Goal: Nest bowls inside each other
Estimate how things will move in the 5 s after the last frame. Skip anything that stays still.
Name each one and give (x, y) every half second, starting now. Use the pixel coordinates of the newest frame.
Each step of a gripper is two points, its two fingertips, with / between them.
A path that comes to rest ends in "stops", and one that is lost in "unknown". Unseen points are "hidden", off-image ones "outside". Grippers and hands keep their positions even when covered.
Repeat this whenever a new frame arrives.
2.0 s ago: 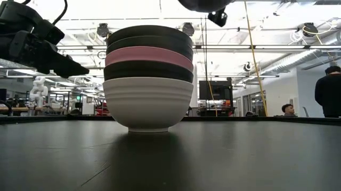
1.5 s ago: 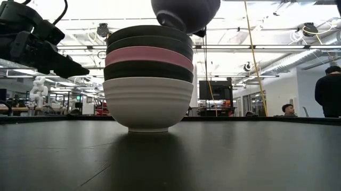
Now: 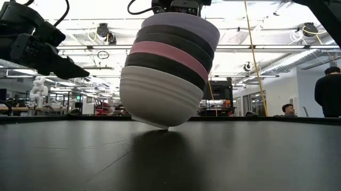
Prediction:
lavender bowl: (177, 41) (165, 32) (167, 23) (168, 23) (167, 24) (164, 23) (173, 21) (181, 17) (189, 10) (192, 15) (183, 33)
white ribbed bowl: (160, 98) (155, 101) (156, 94) (157, 97) (156, 97) (155, 98) (167, 98) (177, 97) (186, 97) (192, 98) (182, 103)
black bowl: (164, 83) (157, 86) (159, 79) (159, 80) (159, 81) (157, 81) (168, 80) (178, 78) (187, 76) (192, 79) (182, 87)
pink bowl: (168, 72) (159, 73) (161, 64) (161, 65) (161, 66) (158, 66) (169, 64) (179, 61) (187, 58) (192, 61) (182, 72)
dark green bowl: (171, 63) (161, 63) (164, 54) (164, 54) (163, 54) (160, 54) (171, 51) (180, 48) (188, 43) (192, 47) (182, 60)
black bowl: (174, 54) (163, 53) (165, 45) (166, 44) (165, 44) (162, 44) (172, 40) (181, 36) (189, 31) (192, 35) (183, 49)
right gripper: (178, 42)/(179, 53) (170, 36)/(172, 46) (172, 29)/(173, 39) (173, 27)/(174, 37) (172, 27)/(174, 37) (170, 27)/(172, 37) (177, 25)/(178, 36) (183, 22)/(185, 33) (189, 17)/(190, 27) (191, 21)/(193, 32) (184, 35)/(185, 45)

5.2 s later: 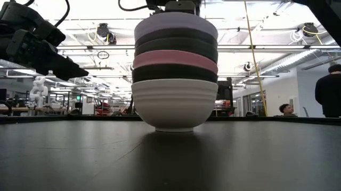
lavender bowl: (176, 41) (180, 45) (187, 33) (185, 26) (199, 30) (207, 33) (214, 32) (213, 29) (219, 28) (216, 28) (215, 28)
white ribbed bowl: (175, 105) (178, 105) (186, 103) (180, 101) (191, 100) (203, 103) (214, 103) (215, 102) (221, 101) (218, 101) (217, 100)
black bowl: (175, 91) (178, 92) (186, 87) (181, 84) (193, 85) (204, 88) (214, 87) (214, 86) (221, 85) (218, 85) (217, 84)
pink bowl: (175, 77) (179, 80) (187, 73) (182, 69) (194, 70) (205, 73) (215, 73) (214, 71) (221, 71) (218, 71) (216, 70)
dark green bowl: (175, 66) (180, 68) (187, 60) (183, 56) (196, 59) (206, 61) (215, 60) (214, 58) (221, 58) (217, 58) (216, 57)
black bowl: (176, 56) (180, 59) (187, 50) (184, 45) (198, 48) (206, 50) (214, 49) (214, 47) (220, 46) (217, 47) (215, 47)
right gripper: (178, 41)/(179, 51) (182, 45)/(183, 55) (187, 35)/(189, 45) (187, 30)/(188, 40) (201, 33)/(202, 43) (206, 35)/(207, 45) (211, 34)/(212, 44) (210, 32)/(211, 42) (215, 32)/(217, 42) (212, 32)/(214, 42) (211, 32)/(213, 42)

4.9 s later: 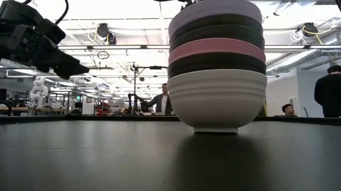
lavender bowl: (215, 28) (213, 30) (212, 29) (211, 27) (209, 34) (206, 40) (205, 43) (204, 38) (200, 29) (202, 31) (203, 32)
white ribbed bowl: (217, 101) (215, 97) (212, 103) (210, 105) (209, 105) (207, 104) (206, 105) stops
black bowl: (217, 84) (215, 82) (213, 87) (211, 89) (209, 88) (207, 88) (206, 89) stops
pink bowl: (217, 71) (215, 69) (213, 73) (211, 75) (209, 74) (207, 75) (206, 76) stops
dark green bowl: (216, 57) (214, 57) (213, 61) (211, 62) (209, 62) (207, 63) (206, 64) stops
black bowl: (216, 47) (214, 47) (213, 50) (211, 50) (209, 51) (207, 53) (205, 54) stops
left gripper: (89, 69)/(88, 72) (89, 70)/(88, 72) (89, 70)/(88, 72) (89, 70)/(88, 72) (88, 71)/(87, 74) (88, 72)/(87, 75) (88, 72)/(87, 75) (88, 70)/(87, 72) (85, 41)/(94, 53) (95, 31)/(106, 44) (112, 17)/(123, 32)
right gripper: (212, 32)/(213, 42) (210, 34)/(212, 45) (207, 31)/(208, 42) (204, 29)/(205, 41) (201, 33)/(202, 45) (199, 37)/(200, 50) (198, 40)/(200, 52) (198, 36)/(200, 48) (197, 27)/(199, 39) (198, 29)/(199, 41) (198, 31)/(200, 43)

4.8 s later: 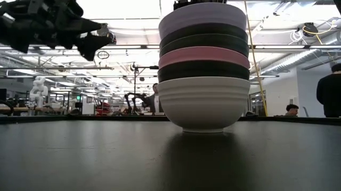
lavender bowl: (203, 32) (203, 33) (203, 33) (202, 37) (204, 43) (205, 45) (204, 43) (204, 42) (204, 42) (204, 39) (204, 39)
left gripper: (102, 25)/(112, 39) (128, 4)/(139, 21) (150, 4)/(160, 22) (158, 7)/(167, 24) (160, 16)/(172, 32) (161, 20)/(174, 36) (161, 21)/(173, 36) (161, 21)/(173, 36) (163, 23)/(173, 37) (142, 4)/(147, 6) (120, 0)/(125, 1)
right gripper: (198, 30)/(200, 42) (198, 31)/(200, 44) (198, 31)/(200, 44) (197, 35)/(199, 46) (195, 41)/(196, 54) (194, 39)/(196, 54) (208, 28)/(210, 45) (223, 17)/(227, 36) (234, 15)/(239, 41) (235, 22)/(240, 41) (220, 12)/(230, 27)

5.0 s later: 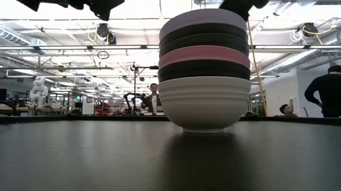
left gripper: (120, 0)/(125, 1) (113, 0)/(118, 0) (109, 0)/(114, 0) (106, 0)/(111, 0) (104, 0)/(108, 0) (93, 0)/(96, 2) (85, 17)/(87, 20) (80, 36)/(81, 39) (77, 42)/(78, 45) (77, 44)/(77, 47) (76, 47)/(77, 49)
right gripper: (220, 12)/(230, 27) (221, 13)/(231, 25) (221, 13)/(232, 26) (220, 15)/(231, 27) (218, 16)/(227, 24) (233, 10)/(237, 13) (253, 9)/(256, 13) (266, 16)/(268, 20) (271, 27)/(272, 30) (271, 37)/(273, 40) (272, 47)/(273, 51)

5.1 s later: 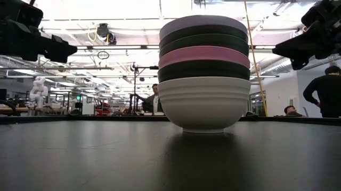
left gripper: (76, 47)/(77, 50) (80, 51)/(80, 54) (84, 55)/(84, 58) (88, 65)/(88, 68) (92, 74)/(91, 77) (95, 70)/(94, 74) (91, 70)/(90, 73) (85, 61)/(84, 64) (74, 46)/(74, 49) (67, 35)/(68, 39) (69, 33)/(70, 37)
right gripper: (272, 49)/(273, 53) (269, 46)/(269, 49) (265, 42)/(265, 45) (262, 50)/(261, 54) (259, 55)/(259, 58) (260, 54)/(259, 57) (263, 51)/(263, 54) (266, 49)/(267, 52) (274, 44)/(275, 48) (285, 35)/(286, 39) (292, 29)/(294, 33)

